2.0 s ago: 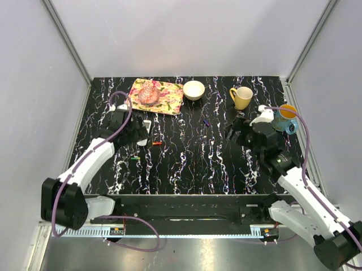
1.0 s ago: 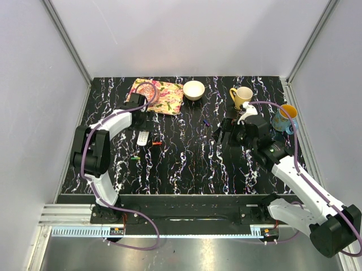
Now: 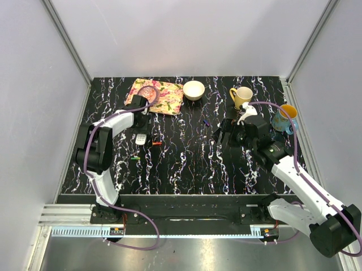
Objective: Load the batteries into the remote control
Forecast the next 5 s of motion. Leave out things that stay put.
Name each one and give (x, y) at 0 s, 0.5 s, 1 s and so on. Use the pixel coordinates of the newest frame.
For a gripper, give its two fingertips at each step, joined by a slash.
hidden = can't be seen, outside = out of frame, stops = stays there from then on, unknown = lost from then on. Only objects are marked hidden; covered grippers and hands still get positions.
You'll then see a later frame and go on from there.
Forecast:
white remote control: (143, 132) (169, 136) (182, 134) (188, 137) (190, 140) (198, 136) (200, 137) (201, 138) (200, 137) (199, 138) (186, 135)
white battery cover: hidden hidden hidden hidden hidden (197, 145) (198, 148) (198, 151) (196, 149) (195, 149) (186, 146)
robot's left gripper: (139, 133)/(147, 134) (166, 128)/(172, 129) (183, 135)/(185, 137) (191, 140)/(192, 141) (191, 139)/(192, 142) (182, 132)/(191, 135) (183, 133)/(195, 139) (194, 134)/(205, 139) (204, 135)/(207, 137) (204, 134)/(207, 136) (189, 131)/(192, 131)
robot's right gripper: (212, 135)/(228, 136) (201, 128)/(213, 130) (189, 129)/(197, 129) (187, 127)/(194, 128) (187, 127)/(191, 127) (195, 126)/(202, 127) (197, 130)/(206, 131) (196, 130)/(205, 131) (196, 128)/(206, 129) (196, 124)/(212, 127) (199, 140)/(211, 141)

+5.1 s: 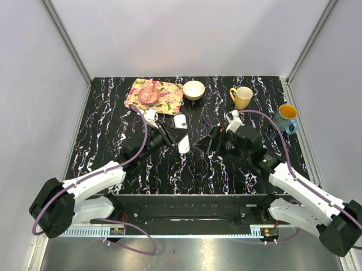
white remote control: (182, 134) (183, 132) (183, 137) (183, 144) (183, 145) (183, 145) (183, 146) (179, 143) (173, 139) (175, 141) (178, 140)
white battery cover: (183, 145) (186, 144) (185, 149) (187, 155) (187, 156) (188, 157) (188, 157) (185, 153) (180, 148) (181, 149) (184, 149)
robot's left gripper: (187, 129)/(189, 129) (188, 127)/(189, 127) (187, 129)/(190, 130) (187, 130)/(188, 132) (188, 138)/(188, 140) (188, 138)/(188, 141) (188, 138)/(188, 139) (181, 133)/(182, 133) (172, 131)/(174, 130) (177, 134)/(179, 133) (180, 133)/(181, 132)
robot's right gripper: (194, 144)/(205, 146) (184, 142)/(189, 141) (184, 148)/(184, 148) (186, 156)/(186, 155) (187, 154)/(187, 154) (187, 155)/(187, 155) (187, 156)/(188, 155) (190, 151)/(197, 147) (190, 144)/(199, 144) (183, 144)/(194, 139) (184, 151)/(195, 146)

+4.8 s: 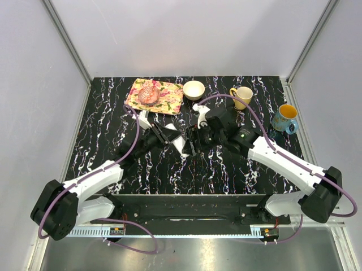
white remote control: (178, 140) (179, 141) (179, 141) (179, 140) (174, 138) (171, 138) (168, 137) stops
white battery cover: (183, 149) (184, 150) (185, 150) (184, 150) (181, 147) (178, 146) (176, 145) stops
robot's left gripper: (179, 133)/(181, 132) (180, 134)/(182, 133) (181, 134)/(183, 133) (181, 134)/(183, 133) (175, 131)/(177, 130) (170, 130)/(172, 129) (167, 129)/(169, 128) stops
robot's right gripper: (183, 151)/(195, 146) (183, 150)/(193, 145) (184, 149)/(190, 146) (184, 149)/(191, 146) (181, 148)/(191, 147) (179, 140)/(184, 143) (179, 139)/(184, 143) (177, 143)/(183, 147) stops

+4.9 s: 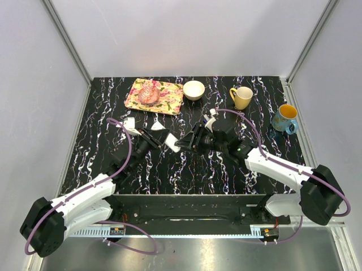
white remote control: (166, 137) (166, 137) (166, 137) (166, 137) (166, 137) (167, 136) (167, 135) (168, 136) (169, 138) (171, 139) (175, 141)
white battery cover: (174, 145) (174, 146) (174, 146) (174, 145) (174, 145) (175, 144) (175, 144) (176, 145) (177, 147) (178, 146) (182, 146)
robot's left gripper: (167, 129)/(169, 129) (167, 130)/(169, 130) (167, 130)/(169, 130) (167, 130)/(169, 129) (167, 130)/(169, 129) (168, 128)/(170, 128) (168, 129)/(170, 128) (168, 128)/(171, 128) (171, 131)/(173, 130) (173, 131)/(175, 130) (174, 135)/(177, 134)
robot's right gripper: (176, 143)/(182, 147) (175, 143)/(181, 147) (175, 143)/(181, 147) (175, 142)/(180, 146) (176, 143)/(180, 146) (177, 142)/(181, 145) (177, 143)/(181, 145) (178, 143)/(182, 146) (180, 145)/(184, 148) (181, 145)/(186, 148) (185, 145)/(189, 148)

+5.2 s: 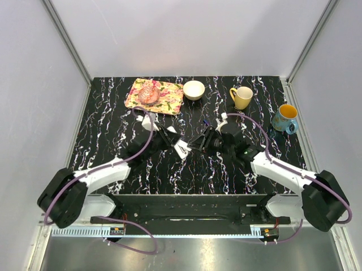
white remote control: (178, 142) (185, 139) (179, 131) (170, 138) (164, 148) (165, 153) (166, 154) (165, 156) (164, 158) stops
white battery cover: (184, 146) (193, 147) (210, 150) (214, 151) stops
robot's left gripper: (178, 136)/(180, 135) (186, 132)/(189, 131) (180, 126)/(182, 125) (165, 131)/(167, 129) (165, 139)/(166, 138) (169, 146)/(170, 145) (170, 147)/(170, 147) (169, 148)/(170, 148) (168, 150)/(169, 150) stops
robot's right gripper: (189, 145)/(193, 148) (194, 147)/(198, 151) (198, 143)/(204, 146) (214, 143)/(223, 145) (218, 134)/(226, 135) (224, 138)/(234, 139) (232, 137)/(242, 140) (226, 139)/(235, 141) (204, 123)/(211, 124) (199, 126)/(206, 127) (201, 128)/(205, 128)

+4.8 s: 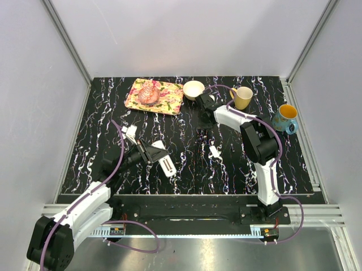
white remote control: (164, 159) (164, 159) (164, 159) (168, 149) (180, 145) (185, 148) (186, 150) (187, 151) stops
blue and purple battery: hidden hidden hidden hidden (200, 154) (189, 153) (189, 154) (190, 156) stops
robot's left gripper: (167, 151)/(168, 151) (167, 151)/(168, 151) (167, 151)/(168, 151) (169, 141)/(171, 141) (182, 138)/(183, 136) (187, 142)/(188, 141) (188, 144)/(188, 142) (190, 145)/(190, 144) stops
robot's right gripper: (201, 128)/(206, 128) (199, 129)/(205, 129) (202, 129)/(202, 129) (203, 138)/(203, 138) (201, 155)/(201, 155) (192, 156)/(192, 156) (190, 157)/(190, 157) (191, 155)/(191, 155) (192, 157)/(192, 157) stops

